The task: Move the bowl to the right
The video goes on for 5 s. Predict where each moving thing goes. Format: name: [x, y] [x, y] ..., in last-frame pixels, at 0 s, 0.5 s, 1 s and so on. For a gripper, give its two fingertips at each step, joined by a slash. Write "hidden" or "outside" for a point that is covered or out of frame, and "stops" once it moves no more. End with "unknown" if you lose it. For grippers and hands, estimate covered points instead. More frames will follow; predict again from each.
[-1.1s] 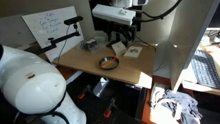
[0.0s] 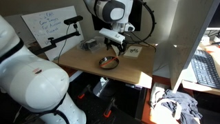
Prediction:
black bowl: [109, 63] [109, 63] [109, 63] [109, 63] [109, 63] [112, 62] [116, 61] [121, 63] [125, 66] [126, 67] [126, 67]
orange utensil: [109, 62] [109, 62] [109, 62] [109, 62] [109, 62] [112, 61] [117, 59] [122, 60] [127, 64] [128, 65] [128, 65]
gripper: [119, 55]/[109, 50] [115, 56]/[107, 52] [118, 62]/[111, 58] [117, 68]/[111, 62] [116, 69]/[112, 63] [117, 68]/[116, 66] [118, 67]/[118, 66] [125, 69]/[124, 68] [128, 74]/[128, 73] [129, 76]/[127, 71] [129, 79]/[125, 70]

